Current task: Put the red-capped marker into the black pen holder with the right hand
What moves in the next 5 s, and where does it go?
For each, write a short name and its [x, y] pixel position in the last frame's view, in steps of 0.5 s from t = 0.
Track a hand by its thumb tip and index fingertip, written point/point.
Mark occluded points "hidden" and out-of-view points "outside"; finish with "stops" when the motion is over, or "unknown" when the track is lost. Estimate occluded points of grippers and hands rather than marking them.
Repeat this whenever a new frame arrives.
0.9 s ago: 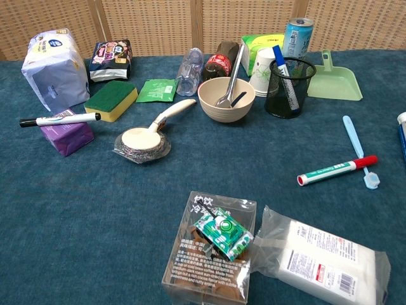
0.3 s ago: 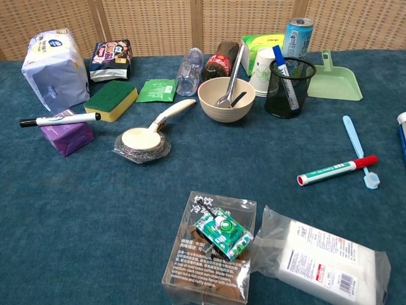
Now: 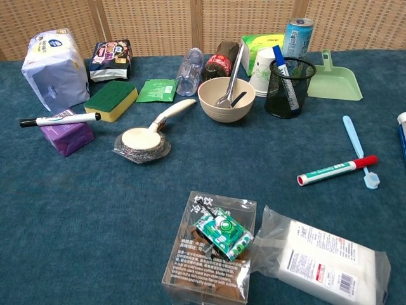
red-capped marker: [338, 170] [338, 170] [338, 170] [338, 170] [338, 170] [338, 170] [338, 170] [337, 164] [332, 115] [312, 31] [271, 10]
right robot hand: outside [355, 166]/[327, 119] [327, 165]/[306, 134] [317, 169]/[300, 148] [320, 175]/[304, 155] [318, 179]/[303, 159] [321, 182]/[308, 165] [321, 173]/[315, 160] [318, 122]/[313, 108] [305, 32]/[301, 18] outside

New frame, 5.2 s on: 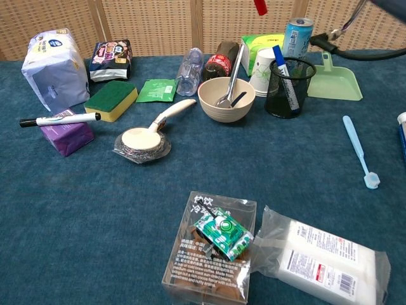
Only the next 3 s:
red-capped marker: [252, 0] [244, 23] [261, 30] [282, 33] [290, 49] [285, 79] [285, 79]
right robot hand: outside [236, 1]/[241, 0] [254, 3]/[259, 0] [275, 8]/[280, 2] [292, 14]/[299, 8] [324, 7]/[331, 4] [374, 2]/[382, 0]

